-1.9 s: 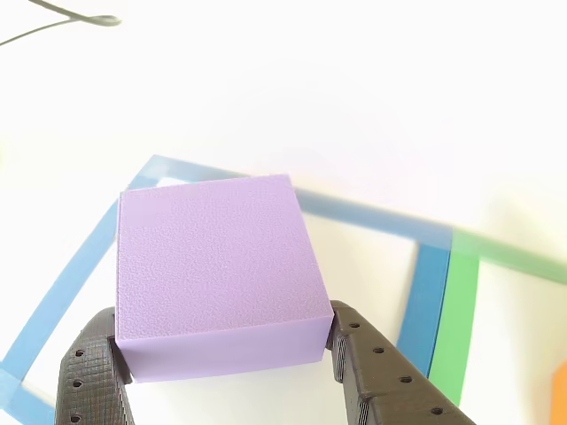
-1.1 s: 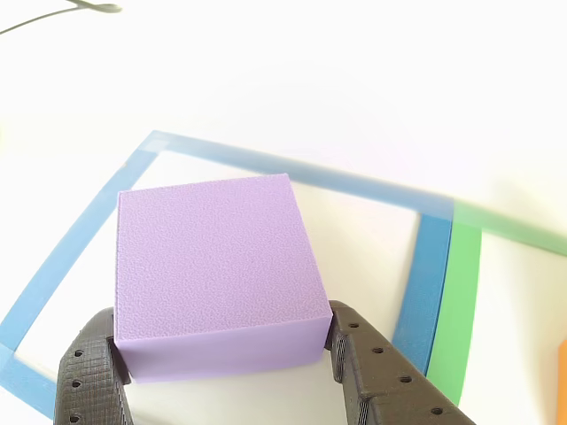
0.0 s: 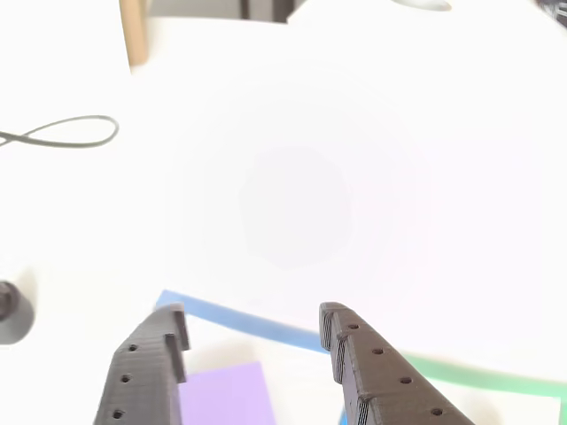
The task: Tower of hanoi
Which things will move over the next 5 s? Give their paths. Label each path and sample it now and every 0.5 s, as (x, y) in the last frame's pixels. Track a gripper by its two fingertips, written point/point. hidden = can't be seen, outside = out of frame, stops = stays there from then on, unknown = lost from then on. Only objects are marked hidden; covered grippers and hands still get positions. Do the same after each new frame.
purple block: (226, 414) (157, 273) (89, 249) (27, 273) (2, 332) (4, 344) (5, 328) (5, 358) (6, 357) (8, 366) (44, 346)
small blue cube: hidden (306, 238) (256, 232) (191, 230) (153, 269) (195, 294) (235, 291) (234, 323) (259, 335) (277, 335) (277, 335)
green cube: hidden (304, 246) (257, 242) (197, 244) (167, 293) (206, 324) (242, 329) (243, 360) (259, 372) (267, 388) (277, 370)
robot gripper: (177, 305)/(326, 305) (256, 308)/(326, 305) (205, 309)/(326, 304) (117, 309)/(326, 304) (95, 312)/(326, 304) (95, 311)/(326, 303) (95, 311)/(326, 303) (104, 310)/(326, 303) (176, 305)/(326, 303) (225, 305)/(328, 303) (225, 305)/(328, 303)

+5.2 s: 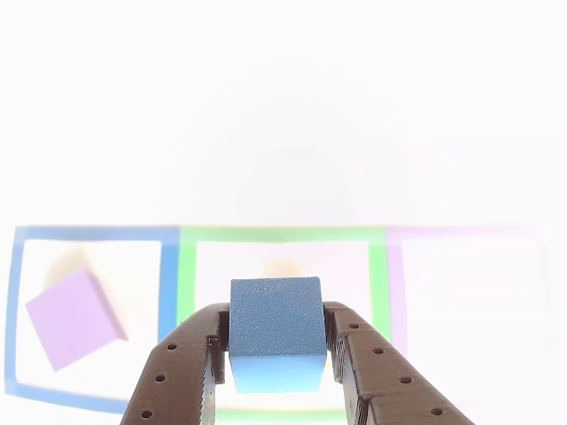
purple block: (75, 321) (178, 189) (241, 177) (253, 250) (266, 322) (267, 344) (265, 354) (259, 362) (231, 363) (204, 364) (164, 313)
small blue cube: (277, 335) (277, 335) (277, 335) (277, 335) (277, 335) (277, 335) (277, 335) (271, 337) (239, 348) (206, 358) (163, 312)
green cube: (282, 341) (350, 220) (407, 232) (477, 312) (548, 392) hidden hidden hidden hidden hidden (384, 344)
robot gripper: (225, 305)/(328, 304) (225, 305)/(328, 305) (225, 305)/(328, 305) (225, 305)/(328, 304) (225, 305)/(328, 303) (225, 305)/(328, 303) (225, 305)/(328, 303) (228, 305)/(328, 303) (240, 305)/(327, 303) (253, 306)/(326, 303) (266, 307)/(326, 303)

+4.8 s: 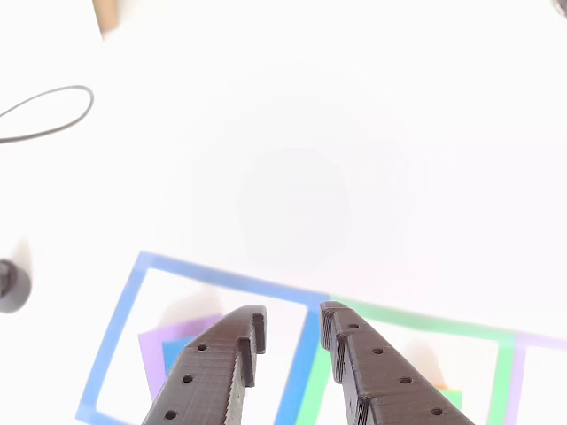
purple block: (188, 365) (129, 235) (71, 229) (10, 302) (4, 342) (4, 345) hidden hidden hidden hidden hidden
small blue cube: (187, 365) (126, 232) (65, 225) (4, 286) hidden hidden hidden hidden hidden hidden hidden
green cube: (434, 416) (310, 237) (233, 202) (192, 271) (198, 325) (212, 319) (219, 322) (231, 325) (245, 323) (260, 321) (260, 321)
robot gripper: (260, 306)/(326, 303) (274, 309)/(326, 304) (239, 308)/(326, 304) (105, 310)/(326, 304) (76, 314)/(326, 303) (76, 314)/(326, 303) (76, 313)/(326, 303) (76, 313)/(326, 303) (126, 309)/(327, 303) (188, 304)/(328, 303) (188, 304)/(328, 303)

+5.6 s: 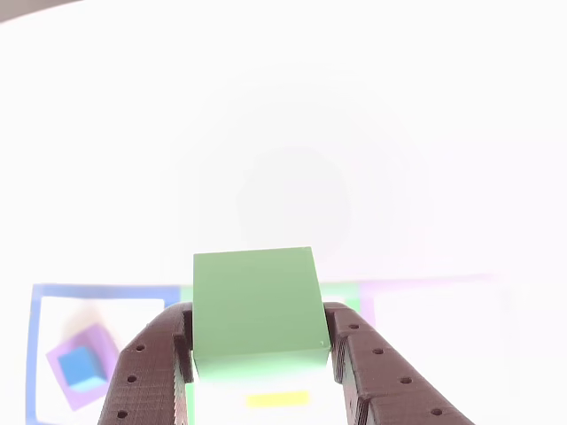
purple block: (87, 367) (67, 347) (14, 378) hidden hidden hidden hidden hidden hidden hidden hidden
small blue cube: (82, 368) (60, 346) (11, 381) hidden hidden hidden hidden hidden hidden hidden hidden
green cube: (260, 321) (260, 321) (260, 321) (260, 321) (260, 321) (260, 321) (260, 321) (259, 320) (252, 348) (282, 390) (359, 381)
robot gripper: (188, 305)/(328, 304) (188, 305)/(328, 304) (188, 305)/(328, 305) (188, 304)/(328, 304) (188, 304)/(328, 303) (188, 304)/(328, 303) (188, 303)/(328, 303) (170, 303)/(327, 303) (122, 308)/(326, 303) (182, 308)/(326, 304) (215, 306)/(326, 304)

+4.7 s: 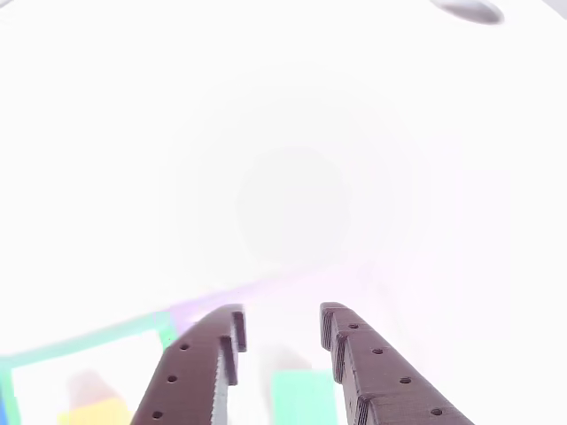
purple block: hidden hidden hidden (235, 219) (206, 305) (201, 319) (223, 352) (241, 358) (251, 365) (254, 363) (253, 360)
small blue cube: hidden hidden hidden (236, 213) (202, 292) (195, 297) (219, 327) (239, 329) (256, 338) (269, 336) (275, 335)
green cube: (304, 406) (396, 364) (487, 323) (542, 298) hidden hidden hidden hidden hidden hidden hidden
robot gripper: (238, 305)/(326, 305) (200, 306)/(326, 304) (162, 307)/(326, 304) (122, 309)/(326, 303) (88, 313)/(326, 303) (88, 313)/(326, 303) (88, 313)/(326, 303) (88, 313)/(326, 303) (122, 308)/(326, 303) (197, 304)/(325, 303) (223, 304)/(327, 303)

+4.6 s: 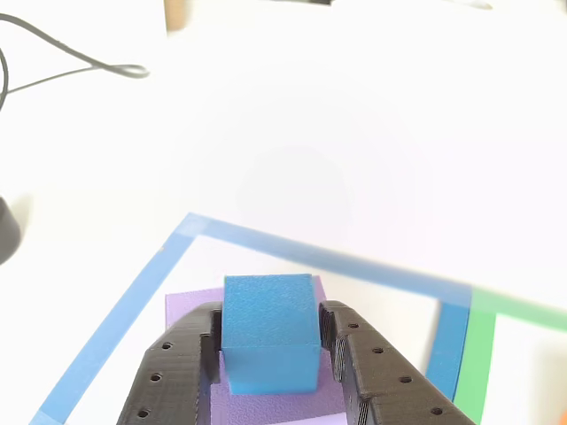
purple block: (253, 361) (253, 359) (270, 413) (193, 328) (110, 298) hidden hidden hidden hidden hidden hidden
green cube: hidden hidden hidden (453, 331) (393, 292) (313, 287) (246, 324) (216, 352) (242, 367) (268, 382) (268, 382)

